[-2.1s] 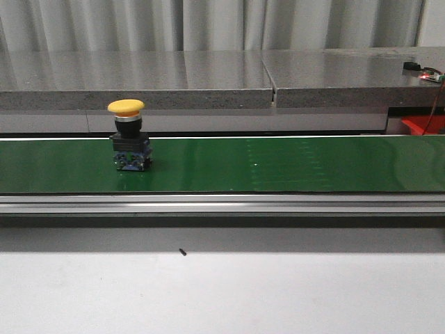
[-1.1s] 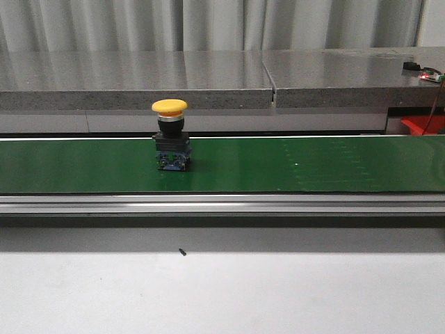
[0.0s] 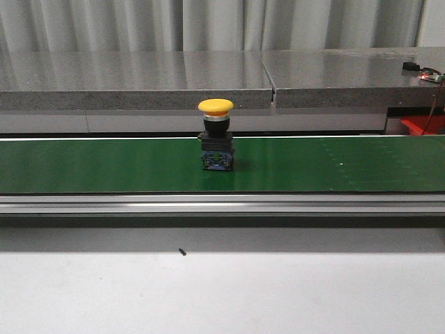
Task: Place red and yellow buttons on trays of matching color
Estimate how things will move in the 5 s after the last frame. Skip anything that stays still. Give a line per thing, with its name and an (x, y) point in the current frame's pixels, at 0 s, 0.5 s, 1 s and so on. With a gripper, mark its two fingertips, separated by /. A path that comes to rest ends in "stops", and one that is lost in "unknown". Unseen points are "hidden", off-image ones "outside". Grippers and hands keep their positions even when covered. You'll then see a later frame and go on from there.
yellow mushroom push button: (216, 134) (237, 134) (259, 134) (281, 134) (297, 133) (337, 104) hidden hidden hidden hidden hidden
robot's right gripper: outside (361, 37)/(397, 41) (286, 103)/(319, 97) (271, 120)/(303, 112) (278, 116)/(299, 112) (393, 50)/(419, 54) outside outside outside outside outside

